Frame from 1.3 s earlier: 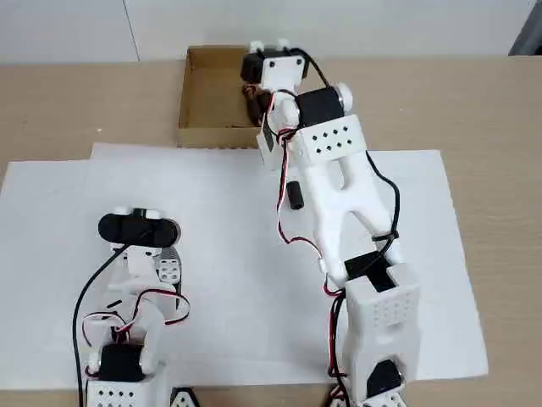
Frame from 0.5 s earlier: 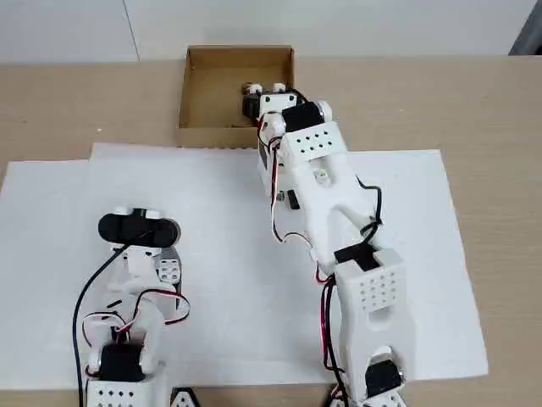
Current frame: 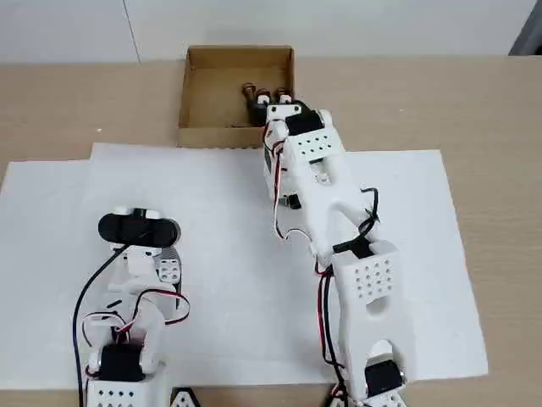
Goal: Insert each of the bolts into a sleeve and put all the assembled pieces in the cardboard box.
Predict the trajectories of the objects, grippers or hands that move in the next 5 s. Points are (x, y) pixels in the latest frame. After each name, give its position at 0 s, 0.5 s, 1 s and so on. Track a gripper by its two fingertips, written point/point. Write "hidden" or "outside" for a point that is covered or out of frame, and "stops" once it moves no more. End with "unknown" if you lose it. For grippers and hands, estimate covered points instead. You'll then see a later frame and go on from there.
black sleeve: (293, 196) (318, 186) (343, 177) (368, 167) (382, 233) (381, 260) (399, 261) (398, 262) (395, 265) (395, 265) (397, 260)
left gripper: (155, 235)/(165, 235) (155, 235)/(165, 235) (155, 235)/(165, 235) (155, 235)/(165, 235) (138, 221)/(149, 221) (118, 182)/(133, 180) (107, 199)/(131, 196) (113, 216)/(144, 210) (124, 234)/(152, 230) (129, 237)/(157, 233) (130, 237)/(143, 234)
right gripper: (285, 200)/(302, 198) (309, 191)/(327, 189) (334, 181)/(353, 180) (359, 172)/(379, 171) (372, 239)/(391, 240) (371, 264)/(390, 267) (388, 264)/(407, 269) (387, 265)/(407, 270) (384, 268)/(404, 273) (384, 268)/(404, 273) (386, 262)/(406, 267)

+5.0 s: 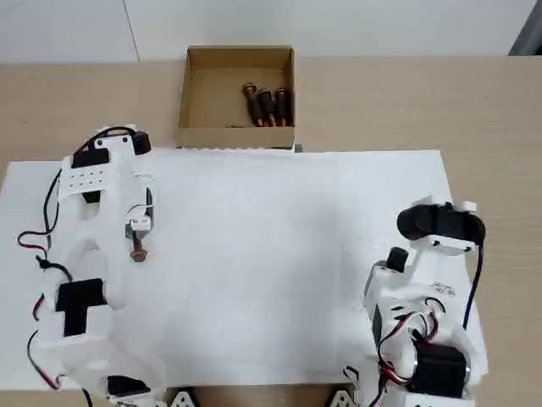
copper bolt: (136, 236) (137, 236) (138, 236) (139, 236) (131, 217) (125, 202) (126, 197) (129, 203) (134, 218) stops
left gripper: (130, 237)/(143, 234) (131, 239)/(144, 237) (132, 241)/(145, 240) (133, 243)/(147, 242) (125, 226)/(138, 224) (121, 211)/(132, 203) (126, 205)/(131, 191) (130, 211)/(132, 197) (130, 224)/(132, 211) (119, 189)/(141, 170) (106, 187)/(138, 185)

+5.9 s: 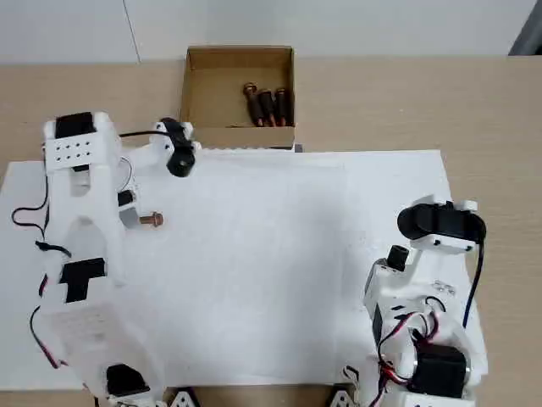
black sleeve: (397, 259) (397, 259) (397, 259) (397, 259) (398, 258) (399, 256) (407, 257) (382, 245) (357, 233) (341, 226) hidden
copper bolt: (135, 220) (135, 220) (134, 221) (134, 222) (134, 219) (133, 210) hidden hidden hidden (142, 199) (183, 212)
left gripper: (117, 198)/(133, 226) (134, 209)/(144, 242) (137, 211)/(145, 236) (141, 213)/(147, 229) (143, 210)/(147, 222) (142, 201)/(147, 213) (122, 155)/(131, 164) (120, 163)/(132, 168) (117, 171)/(133, 171) (130, 182)/(147, 179) (166, 198)/(183, 193)
right gripper: (386, 260)/(406, 266) (386, 260)/(406, 266) (386, 260)/(406, 266) (386, 260)/(406, 266) (387, 260)/(406, 265) (388, 258)/(407, 263) (395, 255)/(417, 259) (371, 244)/(392, 244) (346, 232)/(366, 229) (316, 235)/(335, 228) (277, 258)/(293, 246)

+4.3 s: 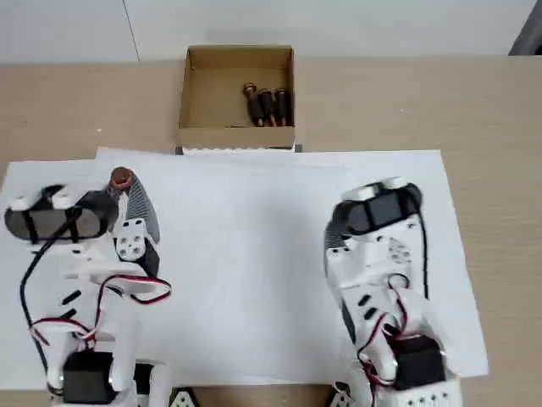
black sleeve: (341, 226) hidden hidden (249, 257) (247, 256) (252, 250) (255, 246) (255, 247) hidden hidden hidden
copper bolt: (125, 193) (167, 206) (208, 220) (212, 216) (218, 220) (220, 222) (223, 224) (228, 226) (239, 236) (250, 246) (260, 255)
left gripper: (116, 176)/(133, 174) (152, 192)/(169, 187) (187, 207)/(205, 201) (188, 204)/(207, 197) (195, 208)/(213, 201) (196, 209)/(214, 201) (199, 210)/(218, 202) (205, 211)/(224, 204) (217, 223)/(235, 217) (226, 232)/(245, 230) (229, 239)/(255, 242)
right gripper: (332, 226)/(351, 220) (293, 248)/(310, 239) (253, 271)/(268, 257) (244, 265)/(258, 251) (242, 265)/(257, 250) (246, 259)/(261, 244) stops

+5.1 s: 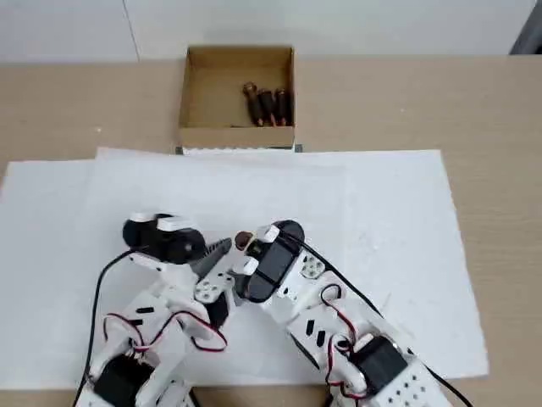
copper bolt: (262, 257) (285, 242) (300, 233) hidden hidden hidden hidden hidden hidden hidden (226, 86)
left gripper: (229, 240)/(257, 244) (184, 226)/(203, 227) (155, 227)/(167, 227) (153, 242)/(163, 242) stops
right gripper: (250, 258)/(264, 243) (273, 246)/(289, 233) (302, 235)/(320, 225) (314, 212)/(333, 205) (290, 169)/(307, 161) (267, 127)/(281, 117) (243, 101)/(256, 90) (235, 101)/(262, 76) (235, 100)/(264, 72) (258, 100)/(288, 78) (287, 101)/(318, 85)

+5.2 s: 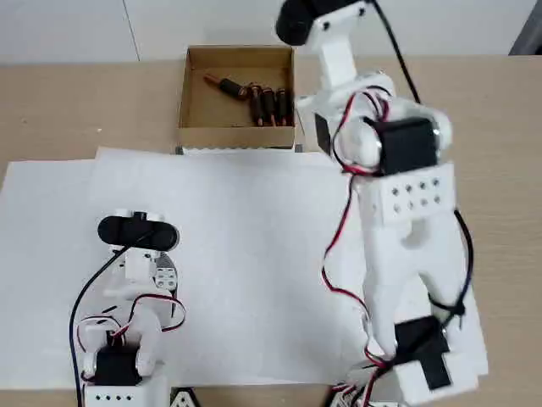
right gripper: (299, 101)/(330, 88) (324, 149)/(350, 140) (349, 197)/(370, 193) (356, 229)/(372, 226) (351, 249)/(363, 248) (353, 255)/(365, 254) (363, 260)/(374, 260) stops

